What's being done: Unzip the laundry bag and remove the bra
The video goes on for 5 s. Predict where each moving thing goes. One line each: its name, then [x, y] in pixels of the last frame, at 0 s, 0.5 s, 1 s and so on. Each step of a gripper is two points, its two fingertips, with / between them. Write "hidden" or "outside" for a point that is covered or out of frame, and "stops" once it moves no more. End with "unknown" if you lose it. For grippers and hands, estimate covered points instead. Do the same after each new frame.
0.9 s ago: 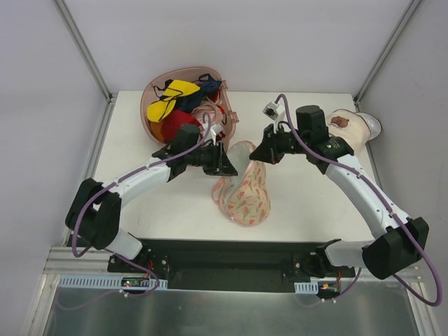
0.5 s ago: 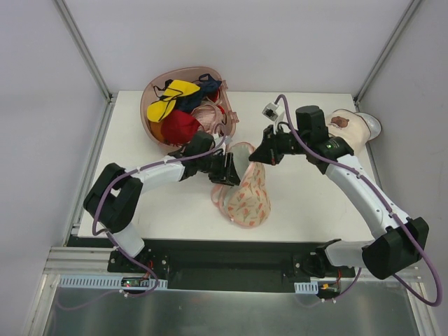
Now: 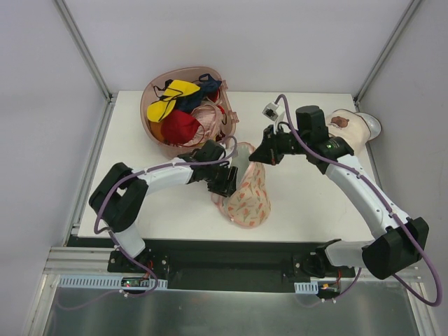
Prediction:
pink floral laundry bag: [243, 188] [244, 188] [242, 187] [237, 187] [241, 187] [241, 196] [241, 197] [241, 200] [243, 199] [255, 184] [270, 171]
pale mint bra: [239, 181] [240, 182] [237, 181] [231, 179] [221, 156] [199, 112] [210, 86] [206, 109] stops
robot's left gripper: [229, 195]/[237, 197] [231, 199]/[236, 201] [229, 189]/[229, 189] [217, 158]/[218, 158] [211, 96]/[211, 96] [201, 20]/[201, 20] [188, 15]/[188, 15] [181, 62]/[181, 62] [168, 82]/[168, 82] [157, 84]/[179, 77] [150, 125]/[173, 121]
robot's right gripper: [250, 157]/[250, 157] [250, 157]/[250, 157] [250, 157]/[250, 157] [250, 157]/[250, 157] [251, 159]/[251, 159] [255, 169]/[255, 169] [254, 169]/[254, 169] [253, 169]/[253, 169] [253, 167]/[253, 167] [280, 144]/[280, 144] [296, 124]/[322, 130]

